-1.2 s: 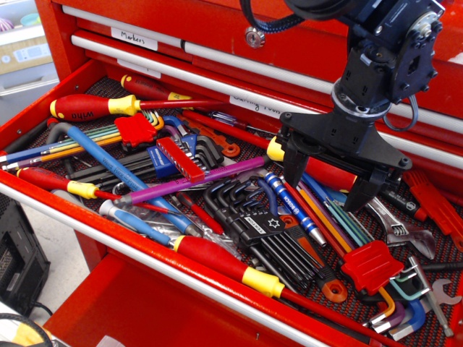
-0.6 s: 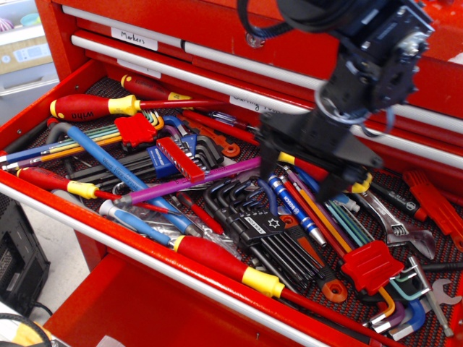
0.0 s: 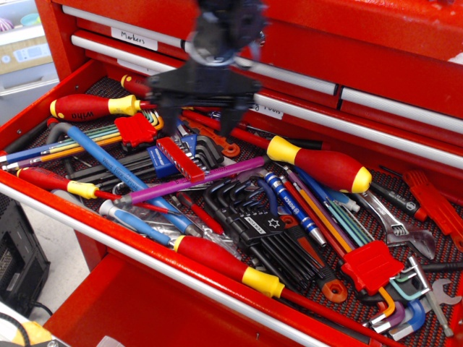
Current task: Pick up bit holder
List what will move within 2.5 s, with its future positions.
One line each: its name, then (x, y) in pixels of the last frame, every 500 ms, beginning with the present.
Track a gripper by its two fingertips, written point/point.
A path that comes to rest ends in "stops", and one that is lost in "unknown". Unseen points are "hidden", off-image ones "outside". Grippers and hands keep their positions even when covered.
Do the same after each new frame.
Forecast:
red bit holder: (180, 159) (180, 159) (181, 159) (179, 160) (177, 163) (187, 116)
black robot gripper: (169, 134)/(225, 136) (159, 161)/(212, 159) (157, 172)/(209, 168) (162, 176)/(205, 173) (165, 181)/(195, 179) (167, 133)/(202, 135)

